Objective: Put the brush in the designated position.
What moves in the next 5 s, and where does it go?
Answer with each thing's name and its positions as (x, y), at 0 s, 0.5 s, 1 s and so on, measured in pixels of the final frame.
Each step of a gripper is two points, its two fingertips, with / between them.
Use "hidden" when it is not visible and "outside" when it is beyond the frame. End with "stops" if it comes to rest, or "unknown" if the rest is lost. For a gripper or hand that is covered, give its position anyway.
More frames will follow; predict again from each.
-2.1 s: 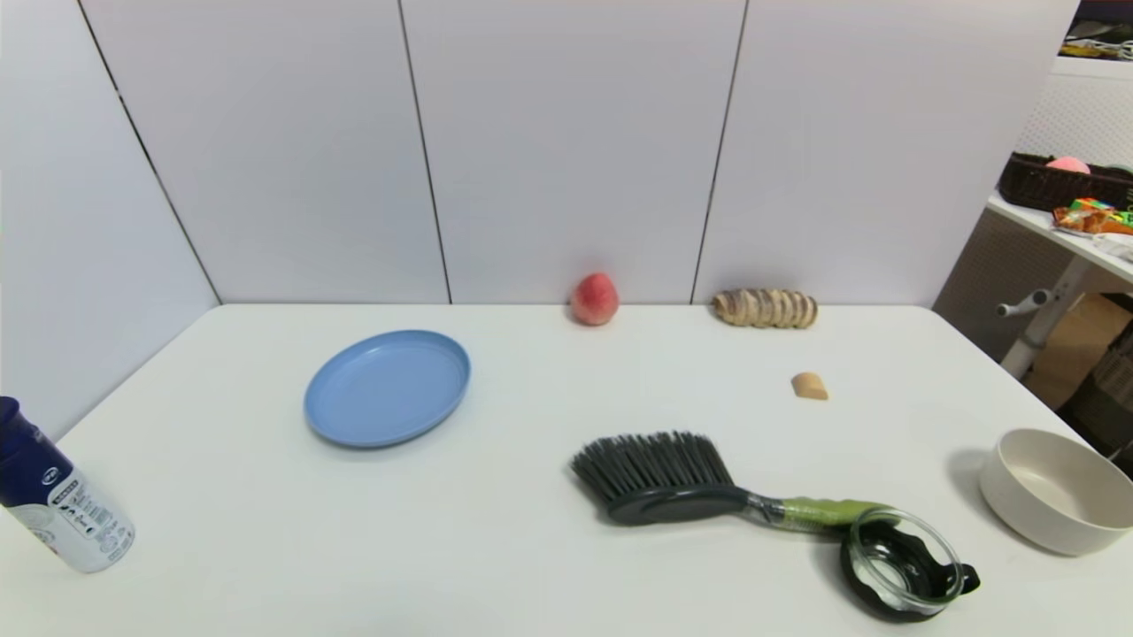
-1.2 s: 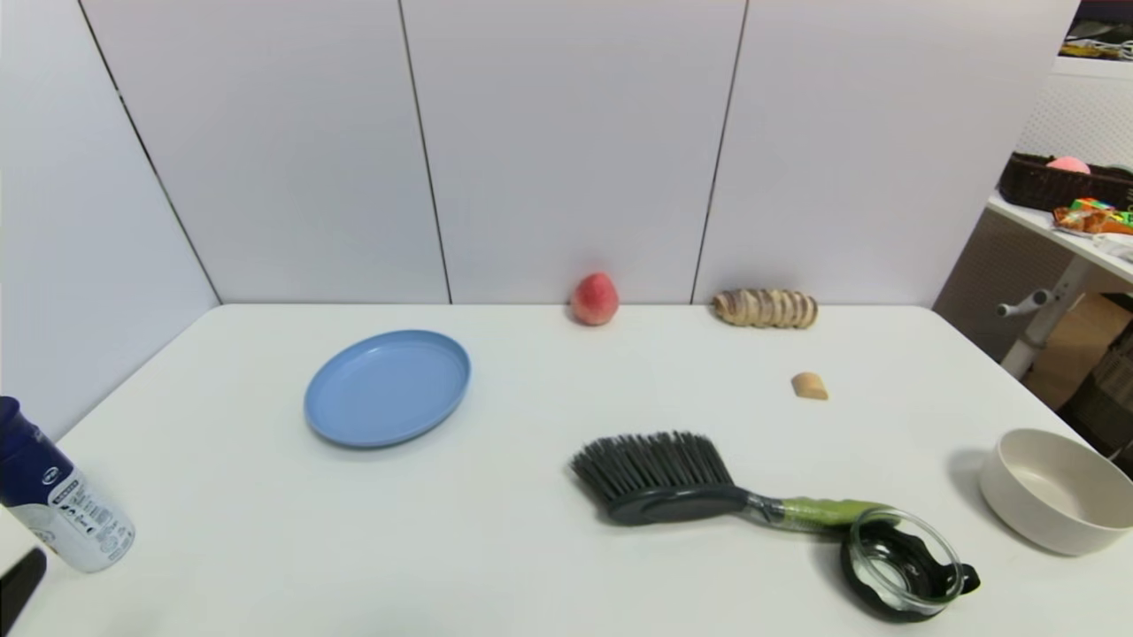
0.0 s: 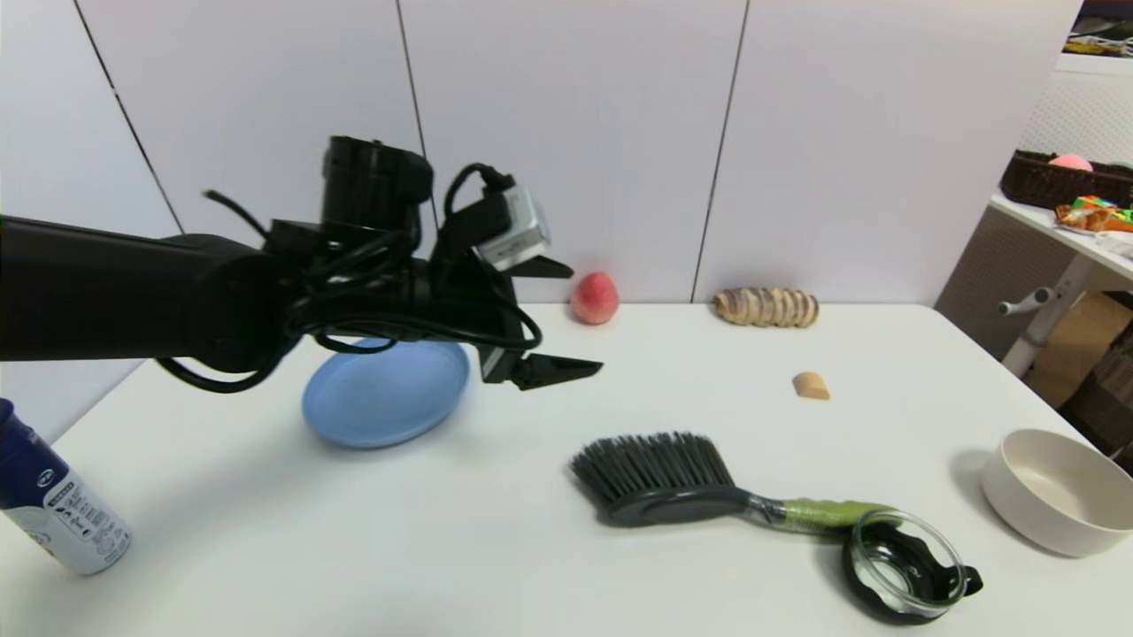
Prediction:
black brush with green handle: (717, 490) (717, 490) (717, 490) (717, 490) (717, 490) (717, 490) (717, 490) (717, 499) (714, 516) (708, 505) (702, 454)
glass cup with black holder: (906, 566) (906, 566) (906, 566) (906, 566) (906, 566) (906, 566) (906, 566) (918, 583) (943, 616) (956, 632) (956, 632)
robot's left gripper: (576, 282)/(604, 368) (698, 403)/(728, 504) (728, 430)/(761, 534) (721, 450)/(752, 547) (715, 448)/(745, 540) (726, 437)/(758, 525) (724, 445)/(755, 533) (729, 473)/(744, 517) (727, 526)/(731, 543) (727, 518)/(731, 535) (736, 433)/(741, 447)

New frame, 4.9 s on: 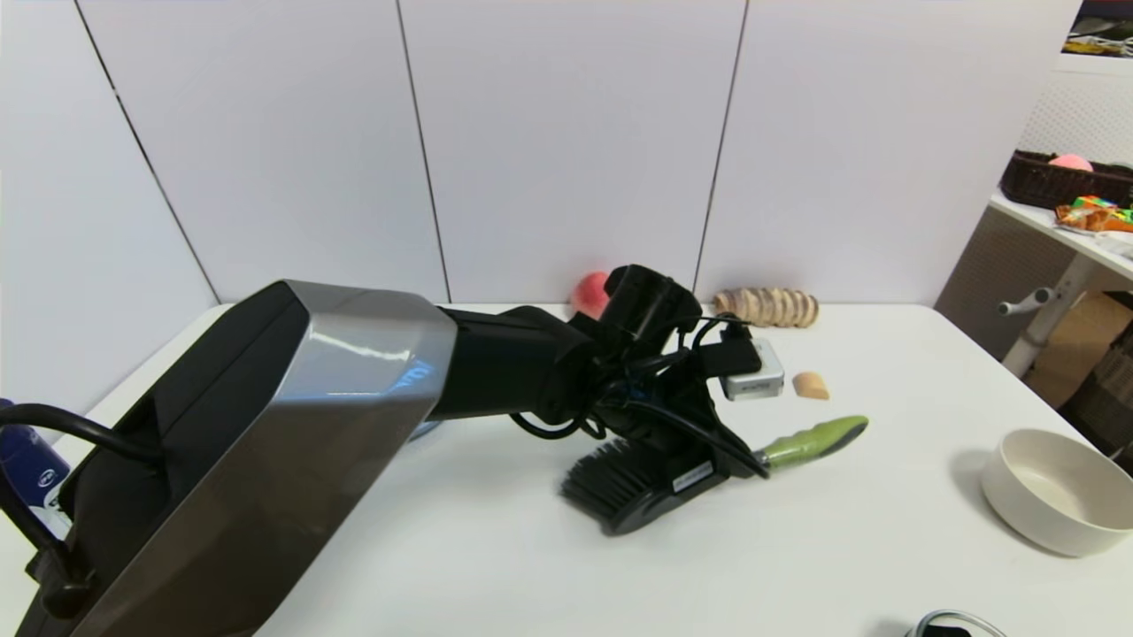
black brush with green handle: (701, 471) (711, 348) (688, 344) (665, 382) (662, 393) stops
robot's left gripper: (735, 447)/(740, 461) (719, 328)/(725, 341) (671, 245)/(676, 255) (620, 206)/(622, 207) (623, 244)/(624, 246) (639, 270)/(650, 295) (640, 267)/(660, 330) (643, 325)/(652, 404) (645, 359)/(658, 434) (655, 342)/(681, 410) (648, 355)/(674, 421)

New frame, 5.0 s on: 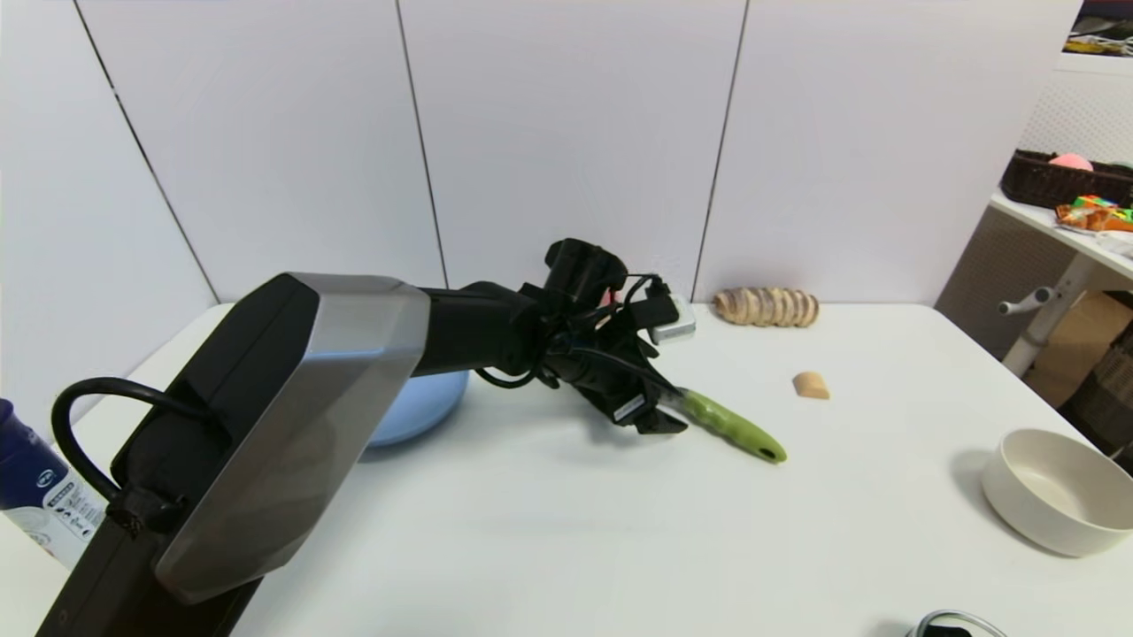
black brush with green handle: (662, 393) (648, 401) (632, 395) (637, 356) (642, 318) (601, 257) (513, 185) (449, 202) (414, 245) (395, 279) (397, 305)
robot's left gripper: (648, 355)/(674, 421) (649, 373)/(664, 409) (644, 409)/(648, 419) (649, 391)/(653, 401) (655, 333)/(660, 345) (600, 237)/(607, 249) (497, 164)/(504, 175) (430, 175)/(437, 184) (417, 236)/(423, 244) (398, 255)/(404, 263) (427, 296)/(431, 304)

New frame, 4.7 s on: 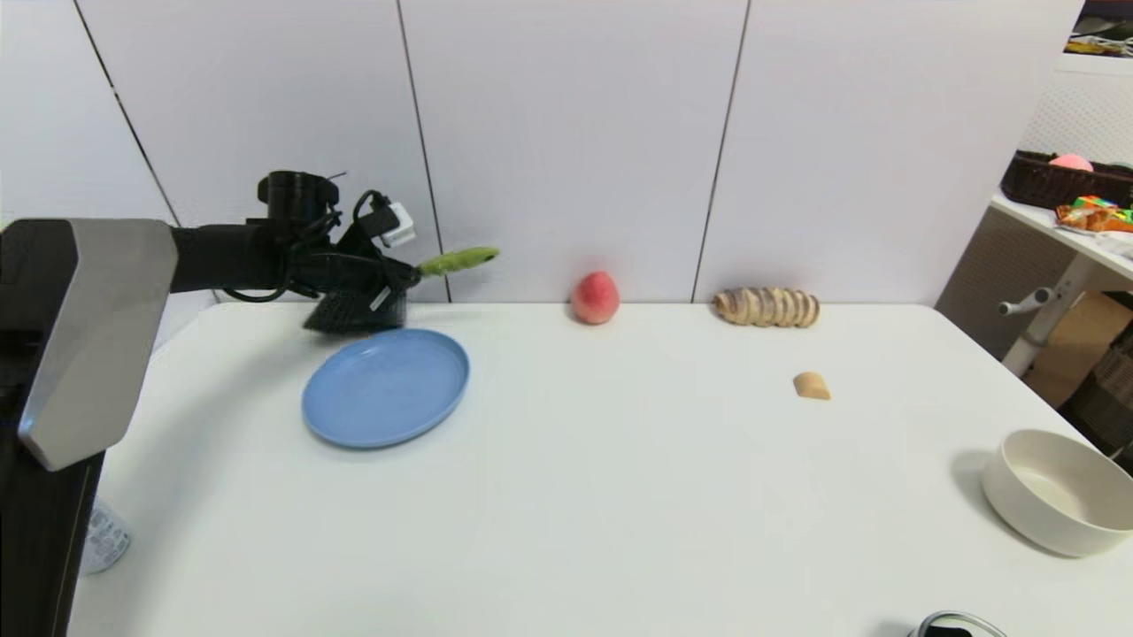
black brush with green handle: (391, 290) (399, 312) (402, 310) (404, 308) stops
robot's left gripper: (409, 272)/(414, 279) (429, 300)/(433, 308) (430, 299)/(434, 307) (427, 287)/(435, 300) (420, 268)/(440, 303) (364, 242)/(395, 293) (113, 377)/(205, 447) outside/(123, 635) outside stops

